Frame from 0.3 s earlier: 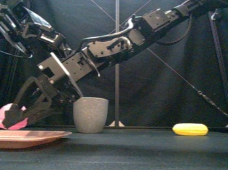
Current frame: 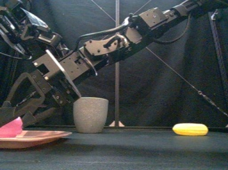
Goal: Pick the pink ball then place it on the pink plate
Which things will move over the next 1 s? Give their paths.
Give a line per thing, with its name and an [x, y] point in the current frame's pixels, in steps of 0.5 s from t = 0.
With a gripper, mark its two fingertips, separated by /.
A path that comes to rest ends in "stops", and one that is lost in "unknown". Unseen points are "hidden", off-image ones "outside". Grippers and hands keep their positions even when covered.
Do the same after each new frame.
right gripper: [0, 122]/[20, 125] [26, 114]/[43, 117] [103, 60]/[105, 74]

